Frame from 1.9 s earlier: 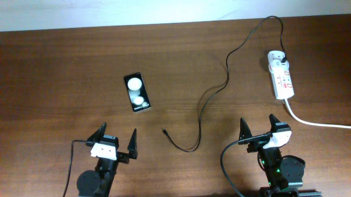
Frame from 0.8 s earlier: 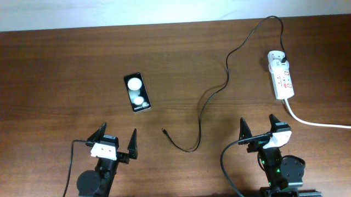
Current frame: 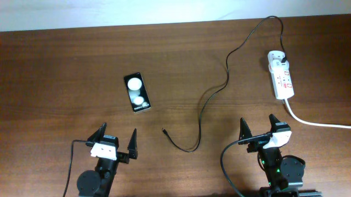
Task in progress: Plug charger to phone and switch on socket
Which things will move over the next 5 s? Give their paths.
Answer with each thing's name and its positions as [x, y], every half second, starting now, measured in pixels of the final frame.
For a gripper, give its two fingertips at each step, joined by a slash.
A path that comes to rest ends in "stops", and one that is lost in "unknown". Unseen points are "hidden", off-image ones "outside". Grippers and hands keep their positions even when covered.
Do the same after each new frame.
robot's left gripper: [106, 124]/[134, 129] [106, 124]/[134, 129] [106, 124]/[134, 129] [102, 124]/[131, 129] [94, 89]/[127, 97] [117, 83]/[142, 87] [124, 90]/[147, 92] [128, 98]/[147, 94] [129, 99]/[148, 95] [133, 108]/[156, 104] [136, 97]/[153, 94]

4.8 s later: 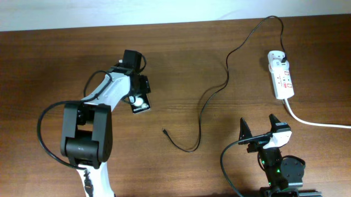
black smartphone: [137, 94] [144, 102] [148, 107] [149, 107] [149, 107] [150, 106] [152, 105] [154, 103] [152, 99] [150, 96] [149, 92]
robot's left gripper: [129, 93]/[145, 89] [139, 106]/[162, 104] [139, 106]/[162, 103] [140, 106]/[163, 103] [141, 107]/[163, 104] [142, 106]/[161, 104] [143, 106]/[160, 103] [149, 104]/[163, 99] [146, 95]/[152, 87] stops
robot's right gripper: [242, 119]/[270, 115] [242, 119]/[270, 115] [242, 119]/[270, 115] [242, 119]/[270, 115] [242, 119]/[270, 115] [242, 119]/[270, 115] [242, 119]/[270, 115] [242, 119]/[270, 115] [242, 119]/[270, 115] [236, 122]/[260, 117] [228, 100]/[250, 104]

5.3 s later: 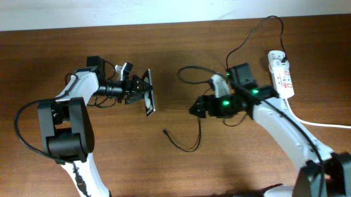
black smartphone: [149, 92] [165, 98] [165, 97] [161, 97] [163, 91] [154, 77] [148, 76] [149, 76] [150, 96] [150, 105] [151, 107]
robot's left gripper: [146, 95]/[152, 88] [161, 98]/[168, 93] [162, 98]/[169, 92] [161, 98]/[169, 92] [163, 92]/[168, 88] [154, 72]/[155, 76] [151, 71]/[151, 71] [152, 71]/[152, 71] [151, 93]/[151, 93] [151, 103]/[152, 103] [151, 105]/[153, 105]
robot's right gripper: [191, 111]/[208, 112] [160, 104]/[179, 101] [155, 102]/[165, 101] [160, 102]/[164, 102] [167, 96]/[167, 95] [158, 79]/[158, 79] [156, 84]/[157, 84] [156, 86]/[159, 82] [178, 92]/[193, 94] [190, 96]/[209, 99] [190, 96]/[209, 99]

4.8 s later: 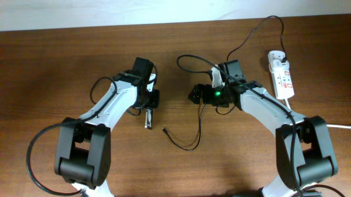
black smartphone: [150, 106] [152, 108] [154, 109] [145, 102] [137, 94] [135, 92] [135, 92] [139, 90] [148, 85] [151, 85] [151, 85]
robot's left gripper: [151, 104]/[153, 104] [151, 106]/[155, 106] [154, 108]/[156, 108] [153, 100]/[153, 100] [137, 91]/[138, 90] [137, 91]/[138, 90] [137, 91]/[138, 90] [138, 91]/[138, 90] [151, 85]/[151, 85] [154, 82]/[154, 82] [154, 82]/[154, 82]
robot's right gripper: [190, 96]/[209, 99] [190, 96]/[209, 99] [190, 96]/[209, 99] [187, 101]/[206, 102] [159, 137]/[170, 127] [166, 137]/[171, 133] [168, 136]/[169, 135] [169, 132]/[169, 131] [161, 128]/[161, 128] [153, 119]/[153, 118] [155, 126]/[155, 126]

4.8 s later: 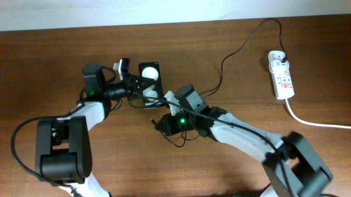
robot's right gripper: [156, 128]/[156, 128] [154, 115]/[154, 115] [154, 119]/[154, 119] [155, 120]/[155, 120] [154, 121]/[154, 121] [154, 121]/[155, 121] [154, 121]/[155, 121] [161, 119]/[161, 119] [159, 118]/[159, 118] stops

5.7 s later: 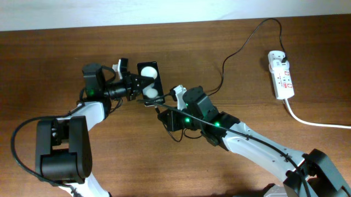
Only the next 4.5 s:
black smartphone: [151, 84] [151, 84] [151, 84] [151, 84] [151, 84] [150, 84] [149, 83] [147, 80] [149, 82] [146, 92]
robot's right gripper: [159, 116]/[159, 116] [159, 114]/[160, 114] [154, 119]/[155, 119] [152, 120]/[152, 120] [154, 119]/[154, 119] [159, 115]/[159, 115] [157, 112]/[157, 112] [156, 109]/[157, 109] [154, 105]/[156, 104] [172, 104]/[193, 103]

